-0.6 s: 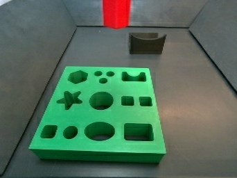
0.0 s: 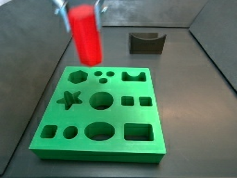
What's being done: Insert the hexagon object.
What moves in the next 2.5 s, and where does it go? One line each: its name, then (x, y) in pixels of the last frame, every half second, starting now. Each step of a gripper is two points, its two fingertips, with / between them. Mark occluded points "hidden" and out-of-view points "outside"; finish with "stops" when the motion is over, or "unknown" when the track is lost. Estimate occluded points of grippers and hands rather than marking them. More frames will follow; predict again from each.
red hexagonal peg: (85, 35) (69, 57) (67, 59) (72, 58) (71, 63) (72, 69)
robot gripper: (69, 32)/(99, 30) (53, 54)/(80, 52) (53, 55)/(78, 54) (58, 54)/(82, 52) (56, 59)/(81, 59) (59, 66)/(82, 67)

